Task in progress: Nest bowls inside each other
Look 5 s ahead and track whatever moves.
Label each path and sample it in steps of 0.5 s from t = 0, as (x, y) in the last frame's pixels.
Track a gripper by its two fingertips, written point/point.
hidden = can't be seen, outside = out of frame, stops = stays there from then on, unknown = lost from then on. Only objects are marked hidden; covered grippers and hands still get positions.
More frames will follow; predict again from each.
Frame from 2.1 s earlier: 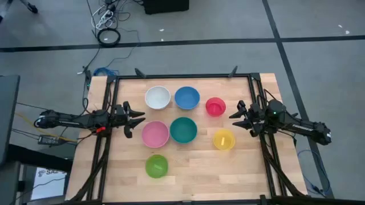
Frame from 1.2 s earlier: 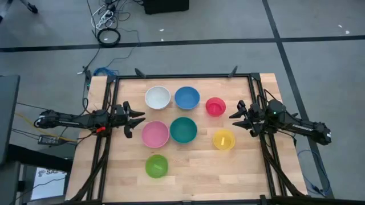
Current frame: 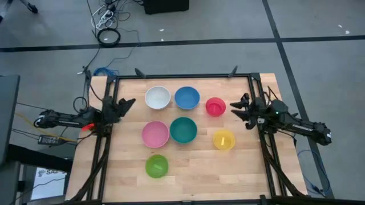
teal bowl: (183, 130) (183, 130) (183, 130) (183, 130) (183, 130) (183, 130) (183, 130) (183, 130) (185, 128) (188, 109) (188, 89)
robot's left gripper: (135, 99)/(133, 101) (137, 95)/(137, 98) (154, 84)/(157, 88) (159, 81)/(161, 85) (158, 80)/(160, 84) (151, 97)/(155, 99) (153, 96)/(156, 98) (153, 96)/(156, 98) (153, 96)/(157, 98) (153, 93)/(157, 95) (155, 90)/(158, 92)
robot's right gripper: (232, 110)/(231, 105) (239, 94)/(236, 91) (202, 92)/(202, 88) (185, 86)/(183, 84) (178, 84)/(175, 82) (193, 102)/(196, 98) (194, 122)/(197, 118) (188, 126)/(192, 123) (190, 126)/(191, 126) (194, 95)/(194, 95) (194, 84)/(194, 84)

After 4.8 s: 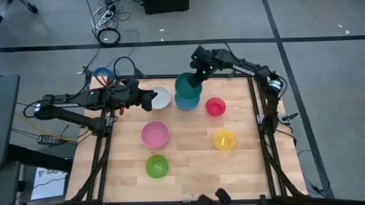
teal bowl: (188, 87) (186, 93) (186, 97) stops
white bowl: (157, 98) (157, 98) (157, 98) (157, 98) (157, 98) (158, 99) (159, 100) (160, 101) (171, 84) (184, 92) (185, 96)
robot's left gripper: (154, 91)/(158, 93) (155, 91)/(158, 93) (154, 89)/(157, 91) (147, 88)/(152, 90) (145, 96)/(150, 97) (142, 94)/(147, 94) (146, 96)/(151, 97) (151, 98)/(151, 98) (163, 82)/(163, 82) (175, 89)/(175, 89) (173, 90)/(178, 91)
robot's right gripper: (195, 82)/(195, 82) (193, 88)/(193, 88) (191, 90)/(195, 86) (195, 80)/(199, 76) (218, 61)/(223, 58) (214, 69)/(219, 65) (209, 75)/(213, 71) (209, 75)/(214, 71) (211, 73)/(216, 68) (210, 76)/(215, 72) (210, 77)/(215, 73)

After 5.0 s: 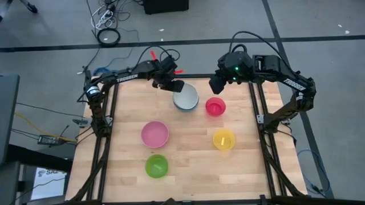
pink bowl: (155, 134) (155, 134) (155, 134) (155, 134) (155, 134) (155, 134) (155, 134) (160, 126) (172, 105) (184, 99) (186, 97)
robot's left gripper: (173, 90)/(178, 91) (176, 78)/(182, 79) (177, 92)/(182, 93) (177, 89)/(181, 89) (145, 99)/(149, 103) (145, 118)/(147, 123) (145, 123)/(148, 127) (148, 127)/(150, 129) (164, 104)/(164, 104) (176, 93)/(177, 94) (172, 84)/(176, 86)
robot's right gripper: (210, 77)/(215, 73) (212, 78)/(216, 74) (212, 77)/(217, 73) (213, 78)/(218, 74) (225, 81)/(231, 77) stops

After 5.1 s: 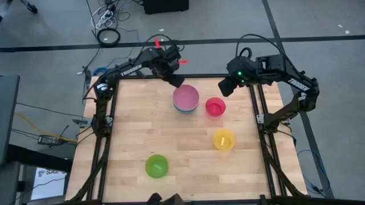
red translucent bowl: (216, 107) (216, 107) (216, 107) (216, 107) (217, 101) (212, 92) (198, 94) (186, 96) stops
robot's left gripper: (172, 82)/(176, 85) (159, 68)/(164, 72) (136, 59)/(142, 61) (125, 58)/(131, 60) (125, 58)/(131, 60) (133, 92)/(138, 95) (138, 100)/(143, 104) (139, 107)/(143, 111) (149, 135)/(153, 139) (150, 154)/(154, 158) (151, 156)/(154, 160)
robot's right gripper: (223, 82)/(229, 79) (215, 101)/(220, 98) (210, 114)/(213, 110) (209, 119)/(212, 115) (217, 113)/(217, 113) (197, 96)/(197, 96) (181, 102)/(182, 99) (184, 97)/(187, 93) (206, 79)/(209, 75) (208, 84)/(211, 80) (205, 86)/(208, 83)

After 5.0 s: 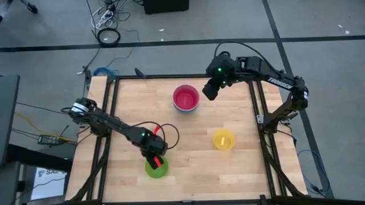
green translucent bowl: (157, 166) (161, 148) (179, 92) (182, 95) (185, 97) stops
robot's left gripper: (151, 156)/(154, 160) (155, 141)/(155, 141) (170, 89)/(170, 89) (176, 89)/(179, 90) (175, 78)/(179, 80) (173, 97)/(176, 99) (177, 97)/(180, 99) (179, 101)/(183, 102) (165, 84)/(168, 87) (155, 79)/(159, 82) (156, 79)/(159, 82)
robot's right gripper: (205, 86)/(208, 83) (209, 87)/(212, 83) (217, 80)/(220, 77) (217, 80)/(220, 77) (220, 88)/(224, 85) (218, 90)/(222, 87) (218, 89)/(222, 87) (218, 89)/(222, 86) (226, 110)/(230, 107) (226, 130)/(229, 127) (227, 137)/(230, 134)

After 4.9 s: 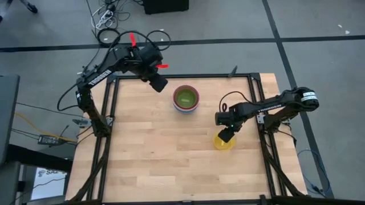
yellow translucent bowl: (224, 140) (223, 141) (199, 113) (191, 105) (186, 100) stops
robot's left gripper: (156, 79)/(159, 82) (155, 79)/(159, 82) (156, 80)/(160, 83) (156, 81)/(160, 84) (156, 81)/(160, 83) (156, 73)/(159, 76) (81, 30)/(80, 34) (53, 54)/(51, 61) (101, 78)/(97, 85) (113, 104)/(108, 110) (110, 109)/(106, 115)
robot's right gripper: (228, 136)/(231, 132) (227, 135)/(227, 135) (205, 108)/(205, 108) (191, 91)/(191, 91) (192, 93)/(194, 90) (198, 79)/(200, 76) (283, 43)/(280, 35) (333, 63)/(330, 55) (304, 74)/(301, 68) (277, 80)/(276, 76) (285, 95)/(282, 89)

